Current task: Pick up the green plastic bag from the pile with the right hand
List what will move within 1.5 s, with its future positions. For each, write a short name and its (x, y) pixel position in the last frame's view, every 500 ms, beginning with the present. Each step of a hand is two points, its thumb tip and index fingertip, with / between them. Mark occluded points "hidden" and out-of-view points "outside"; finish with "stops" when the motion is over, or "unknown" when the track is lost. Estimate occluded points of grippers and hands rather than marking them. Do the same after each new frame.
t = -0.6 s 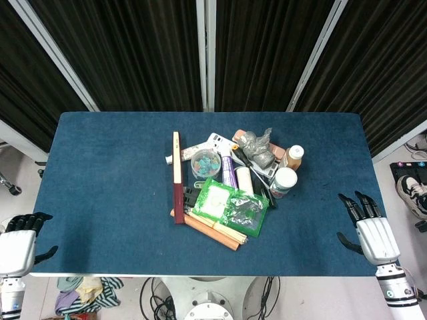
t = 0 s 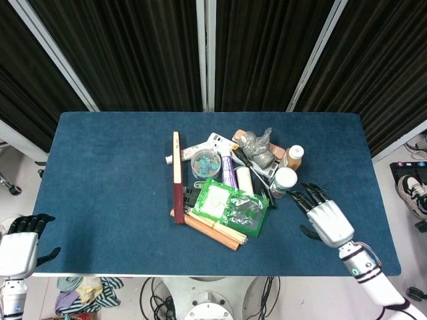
right robot hand: (300, 226)/(287, 192) (220, 215)/(204, 197) (211, 209)/(197, 197) (212, 210)/(202, 195)

